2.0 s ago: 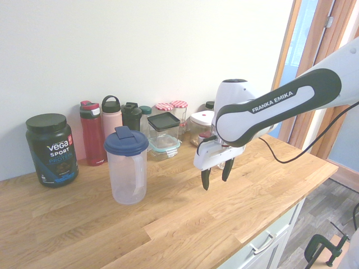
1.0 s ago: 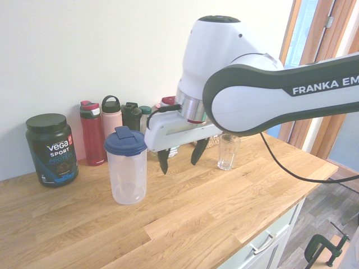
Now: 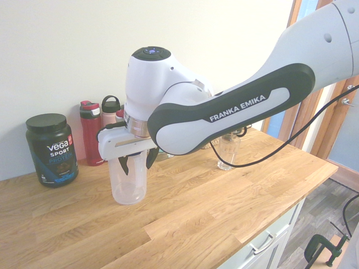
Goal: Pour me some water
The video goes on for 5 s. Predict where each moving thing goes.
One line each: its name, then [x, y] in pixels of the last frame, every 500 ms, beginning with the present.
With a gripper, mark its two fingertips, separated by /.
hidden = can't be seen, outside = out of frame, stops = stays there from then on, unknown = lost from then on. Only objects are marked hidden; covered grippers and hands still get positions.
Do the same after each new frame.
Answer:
clear pitcher with blue lid: [127, 165] [127, 166] [128, 164] [171, 158] [221, 150] [251, 147] [274, 145] [280, 133] [275, 121] [269, 120] [271, 118]
robot gripper: [127, 175]/[148, 169] [129, 177]/[142, 171] [134, 171]/[145, 166] [183, 160]/[190, 156] [237, 148]/[241, 145] [269, 146]/[271, 143] [292, 141]/[291, 138] [298, 126]/[297, 123] [289, 110]/[286, 108] [278, 109]/[276, 107] [282, 107]/[280, 105]

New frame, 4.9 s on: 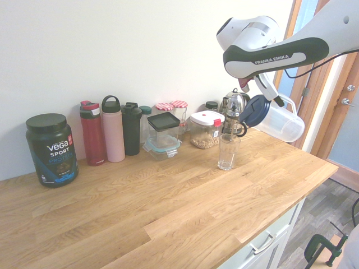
clear pitcher with blue lid: [273, 118] [267, 120] [261, 123] [254, 125] [248, 127] [254, 133] [208, 151] [162, 173] [142, 176] [131, 177] [128, 179]
clear drinking glass: [228, 152] [228, 152] [223, 152] [218, 153] [214, 153] [214, 153] [214, 153] hidden hidden hidden hidden
robot gripper: [282, 106]/[280, 104] [282, 110]/[280, 108] [276, 115]/[275, 113] [270, 121]/[270, 118] [265, 126]/[265, 123] [270, 134]/[272, 131] [218, 155]/[229, 150] [166, 183]/[178, 178] [143, 186]/[155, 181] [133, 187]/[145, 182] [132, 187]/[145, 181]

